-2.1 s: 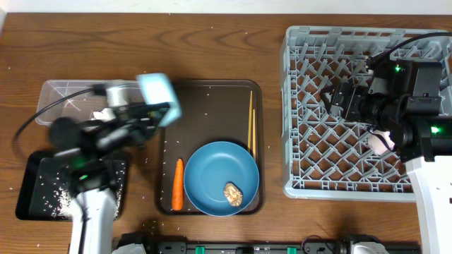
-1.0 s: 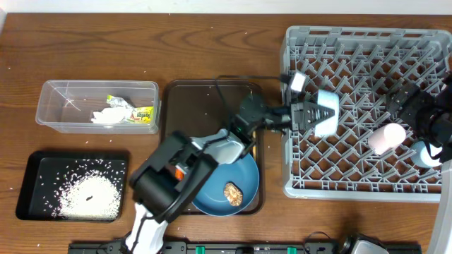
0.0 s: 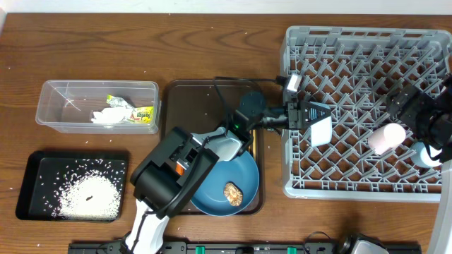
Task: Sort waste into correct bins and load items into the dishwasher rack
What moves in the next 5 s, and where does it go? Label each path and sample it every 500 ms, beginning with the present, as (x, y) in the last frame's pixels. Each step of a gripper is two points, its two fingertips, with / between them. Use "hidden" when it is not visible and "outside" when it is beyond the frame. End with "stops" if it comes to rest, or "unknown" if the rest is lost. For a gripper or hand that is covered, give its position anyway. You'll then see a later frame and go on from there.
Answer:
light blue bowl: (321, 125) (310, 125) (296, 126) (301, 128) stops
dark blue plate: (221, 179) (221, 179) (221, 179) (221, 179) (221, 179) (221, 179) (221, 179) (219, 176) (213, 170) (212, 166) (210, 163)
robot's left gripper: (323, 111)/(330, 111) (293, 104)/(302, 103) (286, 104)/(297, 106) (283, 112)/(296, 115) (213, 118)/(232, 119) (234, 181)/(249, 192) (238, 203)/(250, 216) (235, 200)/(243, 209) (233, 188)/(237, 192) (224, 187)/(235, 198) (227, 187)/(234, 195)
robot's right gripper: (391, 98)/(421, 121) (391, 98)/(422, 121) (391, 97)/(422, 121) (391, 97)/(422, 121) (384, 96)/(413, 117) (370, 96)/(399, 113) stops

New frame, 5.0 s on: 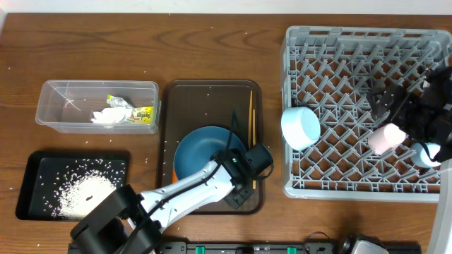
dark blue plate: (210, 163) (211, 157) (220, 145) (160, 145) (100, 146) (51, 147) (57, 143) (103, 114) (179, 89) (255, 64) (316, 44)
brown food scrap: hidden hidden hidden hidden hidden (67, 168) (67, 177) (68, 186) stops
robot's left gripper: (227, 188)/(234, 195) (228, 185)/(229, 186) (249, 166)/(249, 166) (212, 116)/(212, 116) (101, 106)/(102, 105) (52, 127)/(52, 126) (51, 138)/(52, 138) (107, 95)/(107, 95) (233, 25)/(233, 26) (312, 29)/(312, 29) (316, 30)/(317, 29)
robot's right gripper: (370, 96)/(398, 113) (370, 96)/(398, 113) (370, 96)/(398, 113) (370, 96)/(398, 114) (370, 96)/(398, 114) (370, 95)/(398, 113) (370, 95)/(398, 113) (371, 93)/(399, 111) (383, 92)/(410, 115) (405, 99)/(428, 129) (405, 106)/(430, 137)

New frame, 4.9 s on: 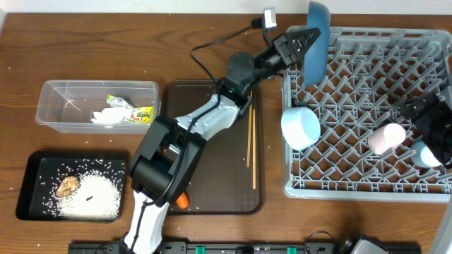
dark blue plate: (316, 44) (316, 46) (319, 50) (320, 57) (310, 66) (301, 70) (296, 73) stops
orange carrot: (176, 186) (176, 186) (176, 186) (176, 186) (176, 186) (176, 186) (176, 186) (176, 186) (176, 186) (179, 184) (154, 189)
robot's left gripper: (317, 29)/(318, 29) (313, 30)/(314, 30) (320, 32)/(320, 31) (325, 40)/(325, 40) (309, 50)/(314, 45) (283, 51)/(294, 43) (271, 60)/(291, 52) (224, 77)/(254, 72) (173, 158)/(197, 154) (173, 190)/(186, 186) (156, 187)/(161, 185)
robot's right gripper: (405, 105)/(429, 135) (406, 107)/(431, 137) (406, 107)/(431, 137) (406, 107)/(431, 138) (407, 108)/(432, 138) (407, 108)/(432, 138) (407, 108)/(432, 138) (403, 107)/(428, 135) (349, 101)/(379, 113) (343, 101)/(375, 112) (343, 100)/(375, 111)

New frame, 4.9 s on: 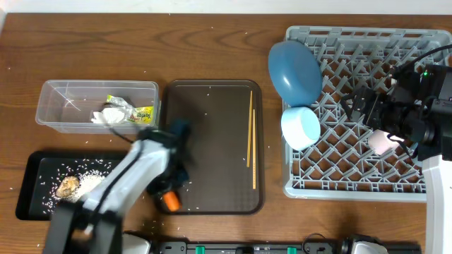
orange carrot: (165, 188) (110, 189) (92, 189) stops
wooden chopstick: (249, 129) (249, 129) (249, 129) (249, 129) (249, 129) (249, 129) (241, 126) (251, 102) (335, 84) (362, 95) hidden
robot's left gripper: (164, 192)/(168, 190) (106, 186)/(109, 181) (87, 192)/(92, 179) (89, 173)/(108, 148) (111, 153)/(144, 141) (110, 158)/(146, 147) (110, 158)/(146, 147) (110, 158)/(146, 147) (110, 158)/(146, 147) (109, 155)/(145, 144) (108, 153)/(145, 142)
robot's right gripper: (343, 100)/(375, 111) (344, 99)/(375, 110) (343, 100)/(375, 111) (284, 109)/(311, 102) (238, 126)/(258, 125) (233, 134)/(251, 136) (238, 133)/(238, 133) (241, 107)/(241, 107) (357, 95)/(357, 95) (360, 103)/(362, 103) (294, 95)/(311, 91)

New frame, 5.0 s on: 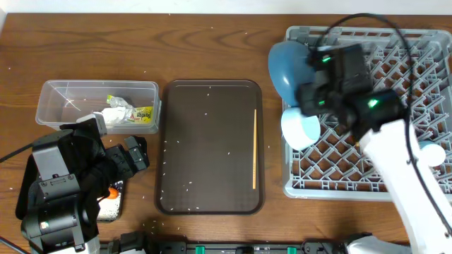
wooden chopstick: (254, 149) (254, 149) (255, 149) (257, 149) (256, 150) (249, 147) (244, 147) (244, 147) (242, 144) stops
robot's right gripper: (294, 95)/(311, 91) (241, 134)/(254, 133) (245, 140)/(259, 141) (250, 139)/(256, 140) (250, 141)/(256, 141) (246, 136)/(246, 136) (239, 121)/(239, 121) (236, 139)/(246, 135) (241, 143)/(241, 143) (249, 111)/(249, 111) (234, 132)/(246, 127)

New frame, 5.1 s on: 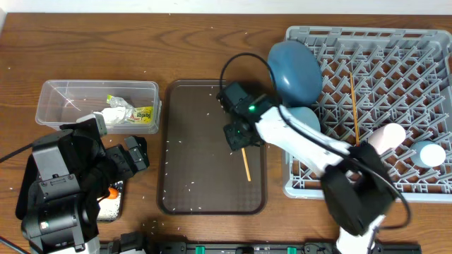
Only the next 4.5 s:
wooden chopstick: (242, 143) (243, 142) (249, 127) (309, 104) (365, 98) (354, 104) (343, 111) stops
robot's right gripper: (233, 142)/(247, 137) (242, 143)/(242, 143) (240, 132)/(240, 132) (318, 94)/(318, 94) (363, 101)/(363, 101) (345, 101)/(370, 102) (328, 92)/(368, 86) (343, 130)/(391, 117) (319, 152)/(358, 140) (313, 164)/(350, 153)

